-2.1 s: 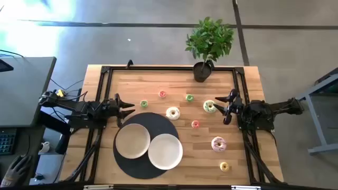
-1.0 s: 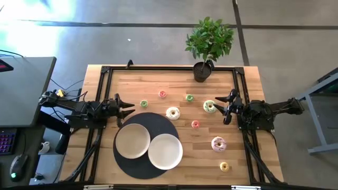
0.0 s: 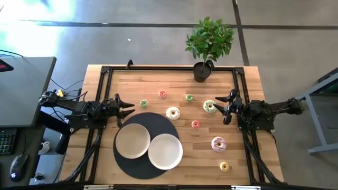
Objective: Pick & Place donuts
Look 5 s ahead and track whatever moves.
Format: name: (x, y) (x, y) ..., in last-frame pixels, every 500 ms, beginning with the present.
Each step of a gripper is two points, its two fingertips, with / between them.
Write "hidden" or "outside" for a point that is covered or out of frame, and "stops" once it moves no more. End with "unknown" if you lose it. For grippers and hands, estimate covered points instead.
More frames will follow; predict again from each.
robot's left gripper: (135, 106)/(135, 110) (135, 106)/(135, 110) (135, 106)/(135, 110) (135, 106)/(135, 110) (135, 106)/(135, 110) (134, 103)/(135, 107) (129, 93)/(130, 96) (121, 86)/(124, 90) (123, 89)/(126, 93) stops
robot's right gripper: (214, 104)/(215, 98) (214, 104)/(215, 98) (214, 104)/(215, 98) (214, 104)/(215, 98) (214, 104)/(215, 98) (214, 104)/(215, 98) (214, 104)/(215, 98) (214, 104)/(215, 98) (213, 107)/(215, 101) (213, 109)/(214, 102) (217, 96)/(220, 91)

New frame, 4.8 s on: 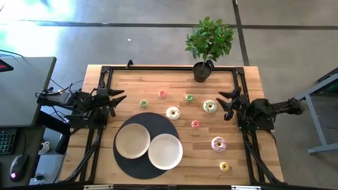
small green donut: (144, 104) (144, 104) (144, 104) (144, 104) (144, 104) hidden hidden (137, 135) hidden (139, 135) (139, 135)
robot's left gripper: (125, 91)/(126, 95) (124, 88)/(127, 95) (131, 91)/(136, 98) (137, 100)/(143, 106) (142, 102)/(147, 106) (145, 105)/(146, 105) (146, 126)/(146, 127) (136, 134)/(138, 136) (138, 135)/(141, 140) (147, 112)/(151, 117) (162, 93)/(166, 98)
robot's right gripper: (217, 98)/(219, 92) (215, 96)/(217, 90) (197, 112)/(198, 106) (191, 108)/(192, 102) (191, 103)/(192, 97) (191, 102)/(192, 96) (191, 102)/(192, 96) (190, 103)/(192, 97) stops

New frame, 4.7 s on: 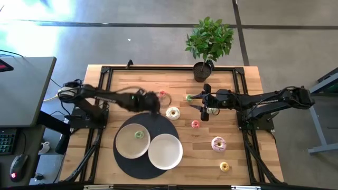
small pink donut: (162, 94) hidden hidden hidden hidden hidden hidden hidden hidden (128, 136) (128, 136)
robot's left gripper: (153, 99)/(157, 104) (163, 92)/(166, 97) (163, 93)/(163, 94) (150, 110)/(151, 110) (134, 132)/(135, 133) (130, 136)/(130, 136) (129, 134)/(132, 137) (135, 132)/(140, 137) (148, 127)/(152, 132) (157, 112)/(161, 117) (155, 102)/(158, 108)
robot's right gripper: (189, 105)/(190, 98) (189, 105)/(190, 98) (189, 105)/(190, 98) (190, 106)/(191, 99) (190, 106)/(191, 100) (190, 106)/(190, 99) (189, 107)/(190, 100) (189, 110)/(188, 103) (194, 135)/(192, 129) (199, 128)/(200, 122) (195, 128)/(196, 123)

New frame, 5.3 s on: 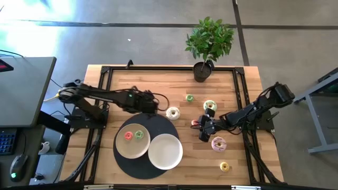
small pink donut: (195, 123) (183, 119) (152, 133) (142, 139) (141, 141) (140, 142) stops
robot's left gripper: (144, 96)/(147, 102) (129, 87)/(134, 92) (128, 86)/(133, 91) (128, 88)/(133, 92) (128, 88)/(133, 93) (128, 88)/(133, 93) (128, 89)/(134, 93) (155, 100)/(158, 106) (183, 100)/(186, 105) (190, 94)/(193, 98) (189, 96)/(192, 100)
robot's right gripper: (195, 126)/(196, 123) (183, 119)/(183, 118) (149, 136)/(149, 135) (142, 144)/(142, 143) (143, 144)/(143, 141) (142, 145)/(142, 140) (148, 138)/(148, 132) (186, 115)/(187, 110) (206, 109)/(209, 104) (208, 106)/(211, 101) (208, 106)/(211, 101)

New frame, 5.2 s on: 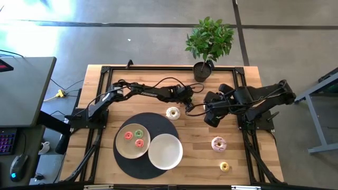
small green donut: (190, 98) (190, 98) hidden hidden hidden hidden hidden hidden hidden (132, 150) (132, 150)
robot's left gripper: (189, 97)/(191, 100) (190, 99)/(190, 99) (180, 105)/(180, 105) (154, 118)/(154, 118) (136, 145)/(136, 145) (131, 149)/(131, 149) (134, 149)/(135, 152) (138, 144)/(139, 148) (140, 141)/(142, 145) (148, 126)/(150, 129) (160, 124)/(162, 127)
robot's right gripper: (208, 106)/(211, 101) (208, 106)/(211, 101) (208, 106)/(211, 101) (208, 106)/(210, 102) (204, 106)/(207, 101) (203, 106)/(206, 101) (203, 106)/(205, 101) (206, 123)/(208, 118) (227, 161)/(228, 156) (224, 168)/(227, 164) (226, 168)/(229, 164)

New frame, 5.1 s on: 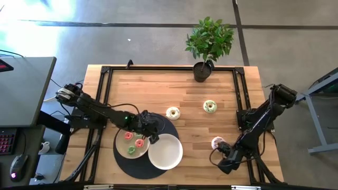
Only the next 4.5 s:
small yellow donut: hidden (221, 166) (214, 167) (196, 152) (175, 127) (151, 132) (145, 135) stops
robot's left gripper: (160, 124)/(162, 128) (160, 126)/(161, 130) (160, 126)/(161, 130) (159, 128)/(161, 132) (150, 133)/(152, 137) (143, 127)/(145, 131) (143, 126)/(145, 131) (143, 127)/(145, 131) (143, 127)/(145, 131) (149, 121)/(152, 124)
robot's right gripper: (225, 166)/(228, 163) (225, 168)/(227, 164) (220, 167)/(220, 167) (190, 144)/(190, 143) (177, 120)/(177, 120) (151, 133)/(151, 133) (146, 136)/(146, 136) (147, 138)/(147, 134) (166, 128)/(167, 123) (203, 126)/(204, 121)

